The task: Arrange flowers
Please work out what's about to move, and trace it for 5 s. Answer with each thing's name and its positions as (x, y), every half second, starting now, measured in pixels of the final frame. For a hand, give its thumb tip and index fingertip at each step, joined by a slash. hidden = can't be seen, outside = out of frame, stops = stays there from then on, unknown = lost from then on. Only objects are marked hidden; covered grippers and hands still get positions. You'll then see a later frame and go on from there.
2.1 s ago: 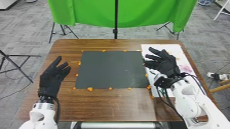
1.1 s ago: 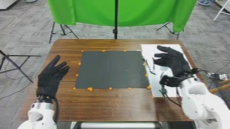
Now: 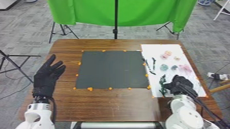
green leafy sprig: (163, 86) (163, 86) (162, 87) (148, 76) hidden hidden (94, 80) stops
left hand: (54, 55)/(62, 62) (54, 55)/(62, 62) (52, 55)/(60, 62) (49, 54)/(57, 61) (49, 49)/(57, 57) (56, 42)/(63, 50) (62, 39)/(69, 47) (56, 43)/(64, 51) (48, 50)/(56, 58) (45, 55)/(54, 62) (46, 56)/(55, 63)
right hand: (162, 86)/(172, 83) (157, 86)/(164, 82) (157, 86)/(162, 82) (145, 70)/(149, 67) (100, 66)/(102, 61) (94, 74)/(96, 70) (90, 77)/(94, 72) (96, 69)/(102, 65) (103, 59)/(112, 54) (159, 55)/(169, 53) (184, 73)/(193, 70)

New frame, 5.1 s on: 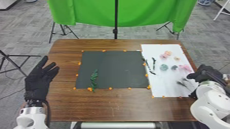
thin branched stem with buds: (189, 86) (190, 86) (186, 80) (157, 67) (119, 66) (115, 74) (113, 77) stops
left hand: (46, 56)/(55, 63) (48, 57)/(56, 64) (47, 56)/(55, 63) (41, 55)/(50, 62) (45, 53)/(54, 61) (50, 51)/(58, 58) (51, 51)/(59, 58) (52, 51)/(60, 59) (51, 53)/(59, 61) (50, 55)/(58, 63) (50, 56)/(58, 63)
right hand: (187, 77)/(196, 75) (185, 86)/(192, 82) (184, 77)/(188, 74) (154, 64)/(159, 60) (115, 62)/(118, 58) (109, 71)/(111, 67) (105, 73)/(108, 68) (101, 73)/(106, 68) (119, 56)/(128, 52) (155, 57)/(163, 54) (149, 63)/(155, 61)

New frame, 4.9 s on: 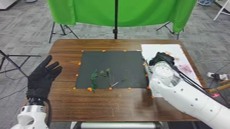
dark green forked sprig: (149, 66) (151, 62) (153, 59) (149, 59) (129, 73) (128, 77) (127, 77) stops
right hand: (149, 64)/(155, 62) (149, 60)/(155, 58) (149, 56)/(154, 53) (144, 56)/(148, 53) (124, 71)/(128, 67) (125, 72)/(130, 69) (129, 71)/(136, 67) (145, 65)/(154, 61) (159, 68)/(166, 64) (145, 71)/(150, 67) (117, 72)/(120, 67)

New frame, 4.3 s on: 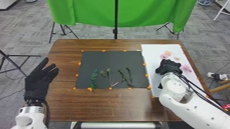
left hand: (47, 58)/(55, 65) (51, 55)/(58, 62) (55, 51)/(61, 59) (57, 46)/(63, 54) (53, 40)/(61, 47) (51, 44)/(58, 52) (42, 52)/(51, 59) (42, 58)/(51, 65) (43, 61)/(51, 68) stops
right hand: (156, 71)/(162, 67) (128, 71)/(132, 67) (101, 72)/(102, 66) (80, 74)/(78, 68) (85, 81)/(83, 75) (82, 79)/(82, 72) (79, 72)/(82, 62) (135, 57)/(141, 50) (161, 55)/(167, 50) (166, 61)/(171, 57) (172, 68)/(175, 65)

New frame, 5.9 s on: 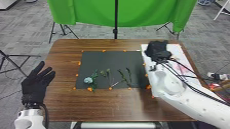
left hand: (43, 62)/(51, 68) (47, 54)/(54, 61) (48, 51)/(56, 58) (49, 52)/(56, 59) (48, 61)/(55, 67) (48, 64)/(55, 70) (48, 63)/(56, 70) (49, 61)/(56, 68) stops
right hand: (145, 53)/(148, 51) (105, 61)/(105, 57) (89, 66)/(88, 60) (90, 68)/(89, 61) (93, 64)/(93, 57) (87, 75)/(87, 68) (81, 83)/(83, 75) (81, 82)/(85, 72) (82, 80)/(86, 70) (84, 69)/(87, 60) (118, 49)/(122, 43)

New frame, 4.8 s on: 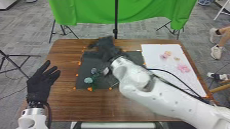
large pink flower: (183, 68) hidden (183, 68) (170, 65) (147, 60) (124, 54) (109, 60) (102, 68) (102, 70) stops
right hand: (86, 55)/(88, 47) (165, 40)/(172, 37) (178, 59)/(185, 57) (166, 62)/(172, 60) (146, 59)/(150, 56) (125, 56)/(128, 51) (111, 62)/(113, 57) (102, 67)/(103, 61) (117, 59)/(119, 54) (140, 47)/(145, 44) (158, 48)/(162, 45)

